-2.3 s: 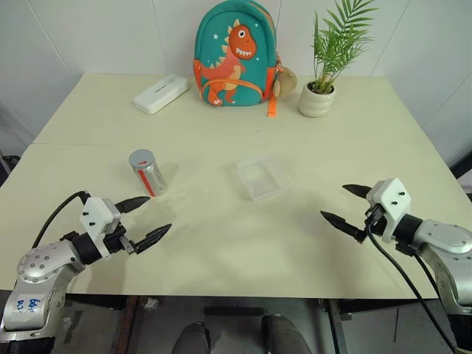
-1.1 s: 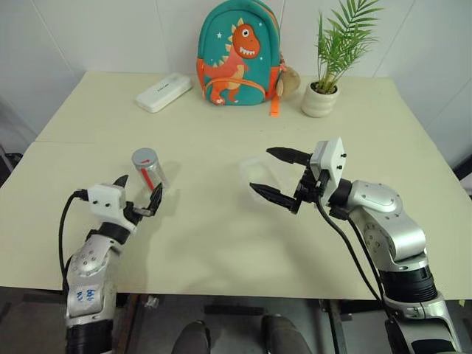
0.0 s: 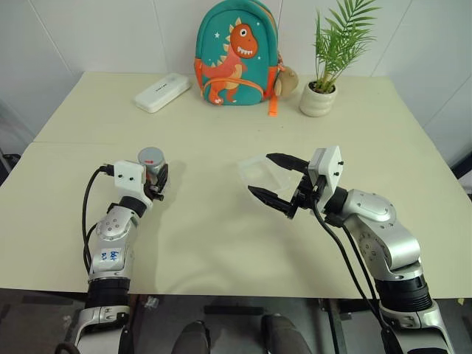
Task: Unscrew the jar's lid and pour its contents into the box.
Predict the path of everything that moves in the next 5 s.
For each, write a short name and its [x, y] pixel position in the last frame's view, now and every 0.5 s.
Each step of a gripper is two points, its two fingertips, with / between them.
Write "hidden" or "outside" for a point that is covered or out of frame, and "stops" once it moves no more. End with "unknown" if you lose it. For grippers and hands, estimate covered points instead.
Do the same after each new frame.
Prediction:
silver jar with red stripe: [155, 173] [190, 187] [214, 195] [225, 196] [237, 198] [237, 201] [231, 197] [234, 193] [227, 190] [225, 197] [228, 197]
gray lid with red arrow: [151, 158] [188, 173] [213, 180] [225, 179] [237, 178] [238, 182] [231, 178] [233, 173] [226, 171] [224, 179] [228, 179]
left gripper: [140, 161]/[167, 164] [184, 173]/[203, 185] [213, 180]/[228, 197] [225, 181]/[239, 199] [237, 183]/[251, 201] [239, 186]/[252, 208] [232, 182]/[246, 203] [234, 178]/[249, 198] [229, 175]/[242, 194] [226, 182]/[240, 203] [229, 183]/[243, 204]
right gripper: [266, 155]/[248, 186] [253, 149]/[234, 179] [241, 150]/[225, 178] [233, 156]/[222, 181] [224, 161]/[219, 185] [219, 164]/[217, 194] [222, 146]/[215, 183] [214, 146]/[208, 184] [247, 142]/[242, 180] [260, 138]/[254, 174] [221, 149]/[215, 187]

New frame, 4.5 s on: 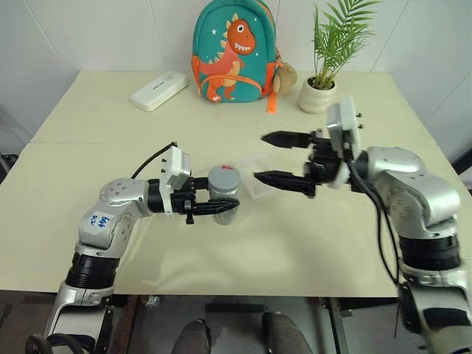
silver jar with red stripe: [225, 197] [228, 197] [229, 198] [229, 198] [229, 198] [229, 197] [228, 196] [227, 196] [220, 191] [217, 173] [222, 149]
gray lid with red arrow: [224, 179] [228, 179] [229, 179] [229, 179] [229, 179] [228, 178] [228, 176] [252, 153] [306, 174] [333, 201] [337, 204]
left gripper: [226, 182]/[240, 203] [229, 183]/[243, 204] [230, 183]/[244, 204] [230, 183]/[244, 204] [230, 183]/[243, 204] [230, 182]/[243, 203] [229, 181]/[243, 202] [228, 182]/[242, 202] [222, 177]/[236, 197] [218, 160]/[232, 177] [220, 137]/[237, 152]
right gripper: [260, 138]/[254, 174] [221, 149]/[215, 187] [212, 155]/[206, 194] [223, 158]/[217, 197] [234, 162]/[229, 199] [225, 160]/[220, 193] [217, 160]/[213, 187] [240, 138]/[233, 159] [303, 161]/[289, 174] [336, 175]/[315, 187] [328, 164]/[305, 181]

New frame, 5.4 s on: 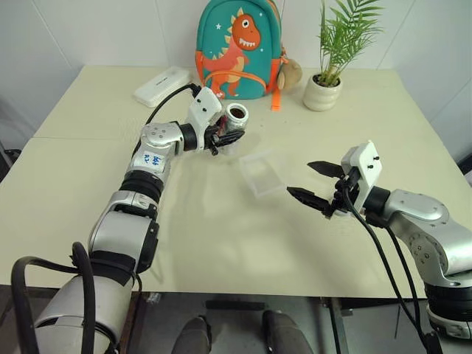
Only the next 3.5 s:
silver jar with red stripe: [232, 129] [240, 119] [255, 114] [227, 112] [160, 128] [128, 151] stops
gray lid with red arrow: [341, 206] [342, 206] [343, 206] [344, 206] [340, 204] [333, 201] stops
small brown pellet: hidden hidden [271, 188] [268, 189] [261, 188] [254, 187] stops
left gripper: [226, 118]/[245, 132] [240, 114]/[255, 122] [260, 116]/[272, 115] [229, 111]/[243, 113] [152, 119]/[172, 126] [112, 148]/[135, 148] [107, 163]/[135, 166] [105, 181]/[133, 190]
right gripper: [307, 164]/[286, 188] [310, 168]/[288, 189] [310, 170]/[287, 188] [310, 171]/[287, 189] [310, 173]/[288, 194] [307, 177]/[286, 201] [303, 179]/[283, 203] [303, 179]/[285, 204]

